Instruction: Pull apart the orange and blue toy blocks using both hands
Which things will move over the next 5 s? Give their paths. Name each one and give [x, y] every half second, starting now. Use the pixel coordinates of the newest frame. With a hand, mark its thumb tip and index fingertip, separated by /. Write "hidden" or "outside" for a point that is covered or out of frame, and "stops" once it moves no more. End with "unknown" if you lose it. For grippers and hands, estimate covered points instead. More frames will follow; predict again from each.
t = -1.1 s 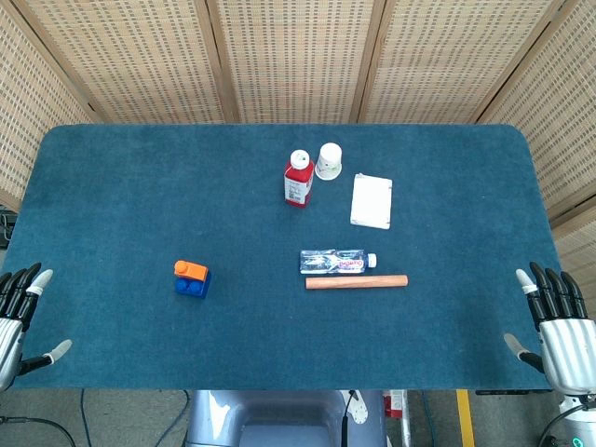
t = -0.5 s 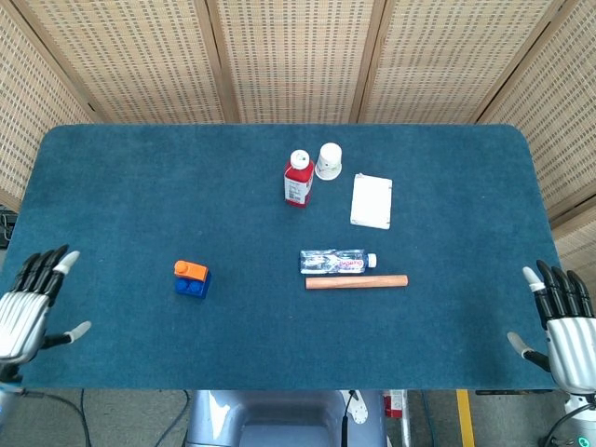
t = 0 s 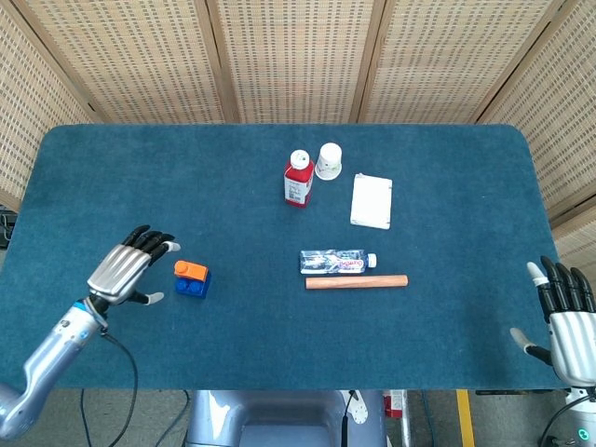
orange toy block: [191, 271] [191, 271] [191, 271] [188, 259] [197, 238] [233, 226] [276, 226] [283, 224] [284, 225] [283, 227] [277, 224]
blue toy block: [193, 284] [193, 284] [193, 284] [195, 271] [211, 251] [252, 240] [294, 240] [301, 236] [302, 237] [302, 236] [307, 233]
left robot hand: [162, 295]/[179, 247] [176, 282]/[187, 245] [184, 280]/[192, 256] [184, 270]/[184, 249] [194, 253]/[193, 232] [229, 243]/[230, 223] [271, 242]/[274, 224] [279, 240]/[281, 223] [280, 241]/[281, 224] [280, 243]/[281, 224] [276, 238]/[273, 220]
right robot hand: [512, 330]/[530, 264] [514, 329]/[532, 263] [514, 327]/[533, 261] [515, 326]/[534, 260] [495, 317]/[508, 250] [454, 295]/[456, 230] [396, 276]/[386, 211] [345, 271]/[327, 210] [321, 265]/[302, 219] [316, 258]/[302, 219] [320, 256]/[308, 216]

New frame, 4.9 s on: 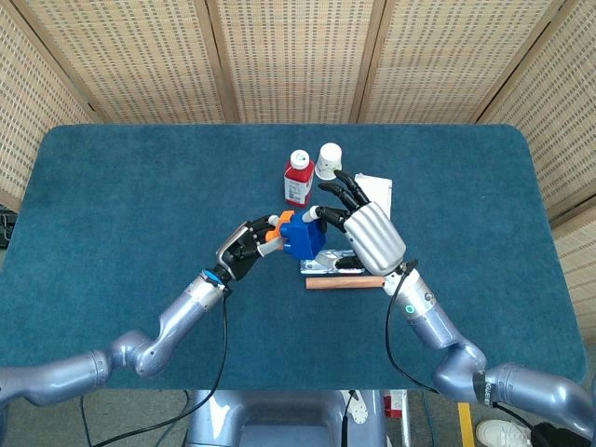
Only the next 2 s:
orange toy block: [281, 225] [260, 216] [204, 213] [165, 211] [149, 204]
blue toy block: [304, 235] [319, 227] [367, 233] [392, 249] [403, 260]
left robot hand: [281, 241]/[278, 223] [256, 226]/[252, 209] [202, 223]/[198, 204] [171, 233]/[163, 197] [168, 244]/[155, 183]
right robot hand: [317, 257]/[304, 218] [332, 250]/[320, 210] [377, 251]/[365, 216] [401, 259]/[385, 217] [412, 263]/[392, 207]

